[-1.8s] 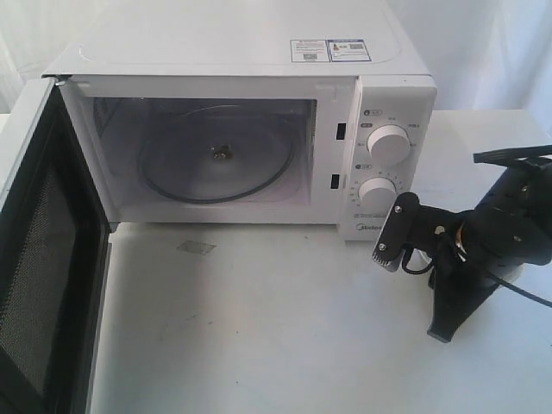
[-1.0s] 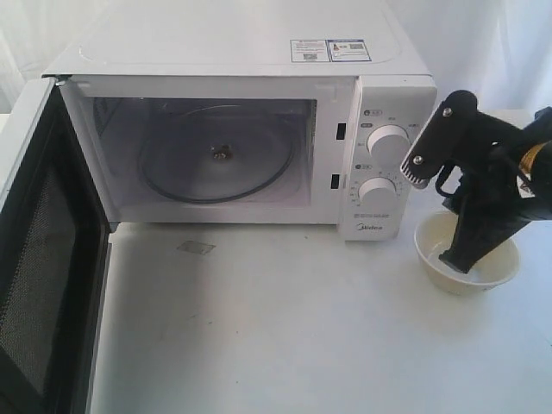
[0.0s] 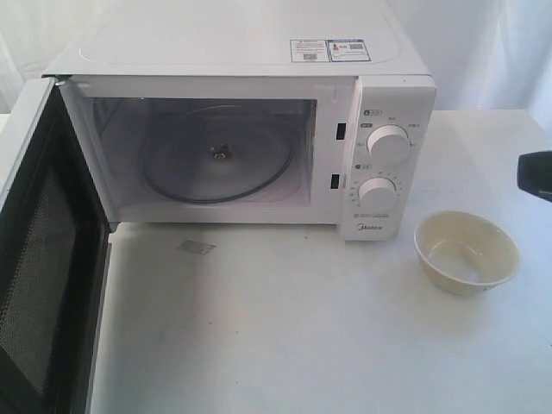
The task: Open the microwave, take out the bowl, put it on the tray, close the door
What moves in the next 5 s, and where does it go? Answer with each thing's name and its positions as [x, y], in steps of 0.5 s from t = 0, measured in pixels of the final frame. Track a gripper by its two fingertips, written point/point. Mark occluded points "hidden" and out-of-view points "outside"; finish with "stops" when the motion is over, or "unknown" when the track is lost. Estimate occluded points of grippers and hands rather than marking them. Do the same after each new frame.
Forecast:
white microwave door: [41, 263] [41, 263] [41, 263] [41, 263] [41, 263] [41, 263] [43, 264] [45, 265] [45, 265] [78, 270] [142, 244]
left gripper: outside outside outside outside outside outside outside outside outside [33, 204]/[31, 214] [86, 175]/[84, 184]
right gripper: [518, 179]/[520, 166] [532, 179]/[536, 165] [514, 247]/[519, 233] [536, 274]/[543, 260] outside outside outside outside outside outside outside

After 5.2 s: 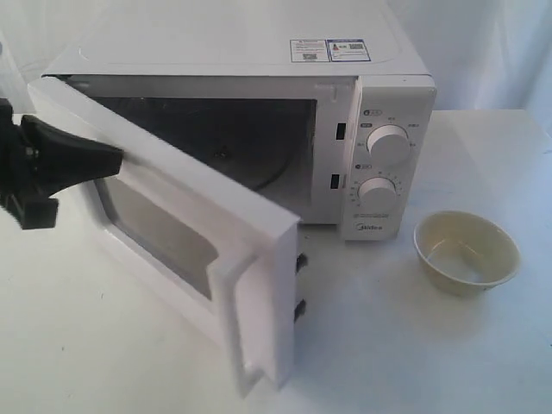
white microwave door: [171, 224] [207, 176] [208, 172] [208, 171] [208, 171] [208, 171] [208, 170] [206, 165] [203, 160] stops
left gripper: [122, 156]/[120, 164] [160, 102]/[161, 110] [168, 98]/[170, 106] [168, 102]/[169, 110] [160, 109]/[161, 117] [121, 129]/[123, 136] [106, 136]/[108, 144] [106, 135]/[108, 143] [106, 134]/[107, 142] [105, 132]/[107, 140] [104, 128]/[106, 135]
right gripper: outside outside outside outside [259, 271]/[260, 260] [269, 196]/[275, 190] [280, 162]/[288, 161] [286, 156]/[294, 155] [289, 149]/[298, 148] [297, 143]/[305, 141] [314, 131]/[321, 126]

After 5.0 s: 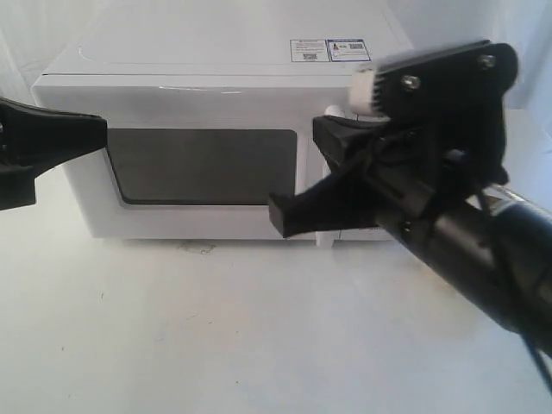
right gripper: [314, 131]/[321, 126] [349, 140]/[356, 133] [368, 145]/[375, 137] [368, 145]/[375, 137] [368, 145]/[375, 137] [367, 146]/[374, 138] [367, 147]/[373, 139] [366, 147]/[373, 140] [365, 148]/[372, 141] [364, 150]/[371, 142] outside

